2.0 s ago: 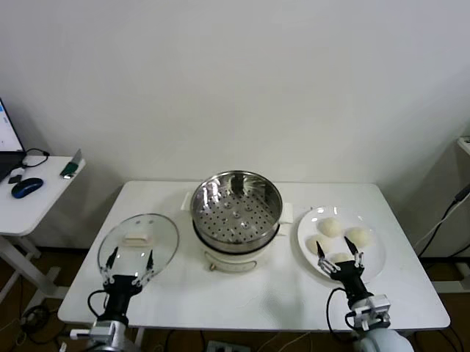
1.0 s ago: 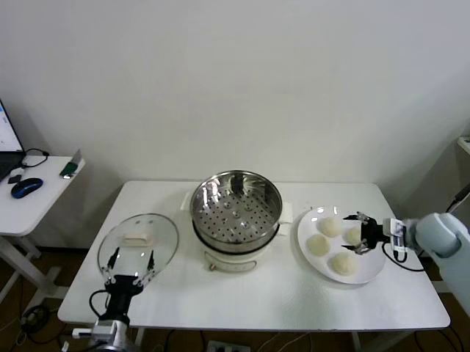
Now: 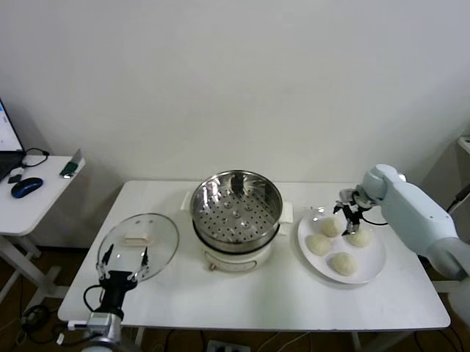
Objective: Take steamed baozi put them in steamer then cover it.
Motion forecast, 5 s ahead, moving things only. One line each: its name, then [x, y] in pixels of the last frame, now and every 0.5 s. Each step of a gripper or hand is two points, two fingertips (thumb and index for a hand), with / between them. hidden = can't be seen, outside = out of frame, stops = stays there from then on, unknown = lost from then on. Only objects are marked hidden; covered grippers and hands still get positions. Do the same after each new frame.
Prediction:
white baozi: [330, 227] [330, 227] [329, 226] [325, 205] [289, 170] [253, 178] [238, 193] [236, 197] stops
robot's left gripper: [112, 244]/[145, 246] [112, 245]/[144, 247] [109, 247]/[142, 249] [109, 249]/[142, 251] [112, 253]/[145, 255] [112, 253]/[146, 255] [112, 253]/[145, 255] [112, 257]/[145, 258] stops
robot's right gripper: [333, 215]/[341, 237] [329, 216]/[337, 237] [330, 217]/[337, 234] [320, 190]/[332, 206] [276, 159]/[295, 170] [239, 178]/[260, 182] [229, 193]/[250, 194] [226, 194]/[251, 195] [236, 175]/[262, 181] [295, 175]/[310, 198] [331, 218]/[340, 243]

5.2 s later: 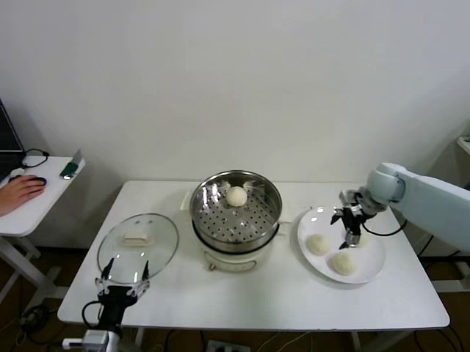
white baozi: [319, 245] [319, 245] [318, 245] [318, 231] [311, 198] [272, 170] [253, 186] [233, 202] [217, 215] stops
human hand: [19, 177]/[37, 176] [19, 177]/[38, 176] [20, 177]/[38, 177] [20, 177]/[38, 176] [15, 181]/[30, 180] [0, 197]/[4, 198] outside outside outside outside outside
robot's left gripper: [112, 257]/[146, 259] [111, 260]/[144, 262] [110, 263]/[144, 265] [110, 264]/[144, 266] [117, 264]/[151, 266] [127, 262]/[161, 265] [129, 257]/[163, 260] [125, 257]/[159, 260] stops
robot's right gripper: [334, 228]/[341, 253] [324, 232]/[329, 256] [318, 235]/[322, 256] [321, 232]/[325, 250] [312, 181]/[314, 200] [261, 161]/[262, 180] [226, 186]/[227, 205] [219, 204]/[221, 223] [220, 202]/[222, 225] [258, 183]/[264, 206] [332, 211]/[341, 237]

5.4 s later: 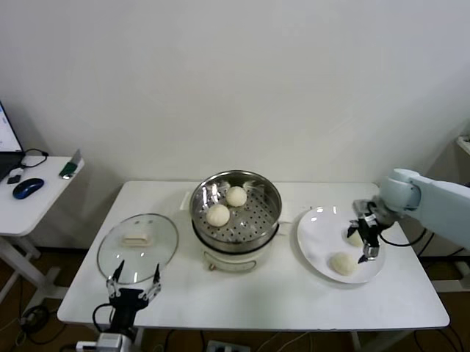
white baozi: [344, 264] [344, 264] [342, 263] [342, 254] [339, 220] [301, 186] [256, 205] [249, 221] [244, 230] stops
robot's left gripper: [123, 259]/[157, 262] [123, 263]/[156, 267] [125, 267]/[158, 271] [125, 269]/[158, 273] [125, 271]/[158, 275] [127, 273]/[160, 277] [125, 269]/[158, 274] [122, 269]/[155, 274] [121, 267]/[154, 272] stops
robot's right gripper: [351, 240]/[361, 266] [345, 252]/[355, 277] [342, 252]/[352, 275] [341, 250]/[351, 271] [331, 210]/[349, 227] [288, 178]/[312, 186] [245, 206]/[270, 206] [234, 230]/[259, 228] [231, 224]/[259, 223] [259, 185]/[285, 197] [324, 192]/[337, 215]

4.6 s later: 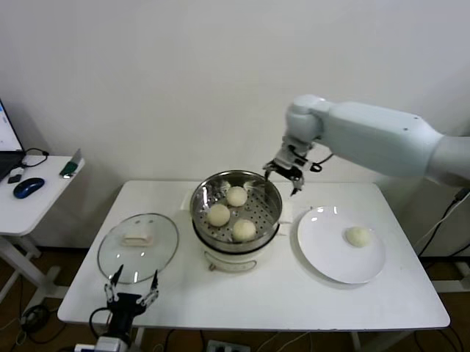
white baozi: [358, 237] [358, 237] [358, 237] [358, 237] [358, 237] [356, 227] [318, 177] [275, 173] [256, 197] [255, 209] [256, 208]
robot's left gripper: [121, 264]/[155, 269] [122, 265]/[155, 269] [121, 268]/[155, 272] [119, 269]/[153, 273] [121, 269]/[155, 273] [123, 269]/[156, 273] [133, 264]/[166, 268] [143, 262]/[177, 267] stops
robot's right gripper: [271, 181]/[295, 197] [333, 198]/[345, 221] [359, 220]/[369, 243] [361, 226]/[370, 249] [359, 228]/[366, 249] [357, 221]/[363, 239] [321, 171]/[324, 189] [277, 162]/[280, 181] [260, 192]/[263, 211] [261, 201]/[264, 220] [260, 196]/[263, 219]

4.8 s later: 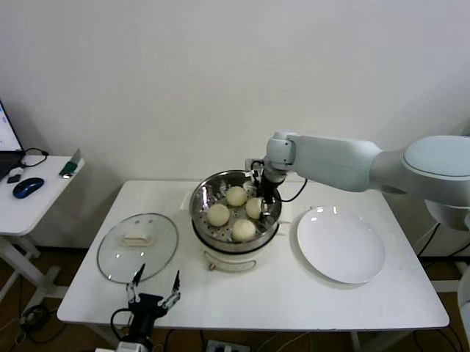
robot's left gripper: [144, 263]/[177, 269] [144, 263]/[177, 268] [138, 257]/[171, 263] [131, 254]/[165, 259] [122, 245]/[157, 252] [123, 235]/[148, 251] [137, 230]/[145, 248] [137, 226]/[138, 243] [137, 216]/[137, 233] [139, 219]/[139, 227] [135, 222]/[135, 223]
robot's right gripper: [261, 198]/[263, 219] [261, 192]/[264, 215] [266, 172]/[267, 196] [288, 156]/[278, 180] [314, 160]/[295, 177] [343, 185]/[319, 193] [367, 213]/[341, 216] [372, 227]/[345, 229] [370, 232]/[343, 236] [367, 237]/[340, 241] [366, 236]/[340, 241]

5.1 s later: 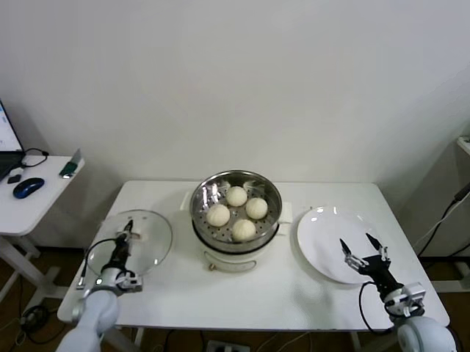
glass lid: [129, 246] [117, 234] [138, 212] [199, 202] [226, 201] [230, 203] [233, 205] stops
robot's left gripper: [133, 221]/[134, 223] [119, 208]/[120, 210] [129, 184]/[130, 186] [191, 170]/[191, 172] [236, 170]/[237, 172] [236, 173]/[236, 175] [232, 175]/[232, 177] [237, 177]/[237, 179] [235, 178]/[235, 180] [234, 176]/[235, 182] [224, 173]/[228, 191]
robot's right gripper: [367, 235]/[340, 240] [368, 231]/[341, 236] [364, 225]/[338, 231] [366, 226]/[340, 232] [372, 229]/[346, 235] stops

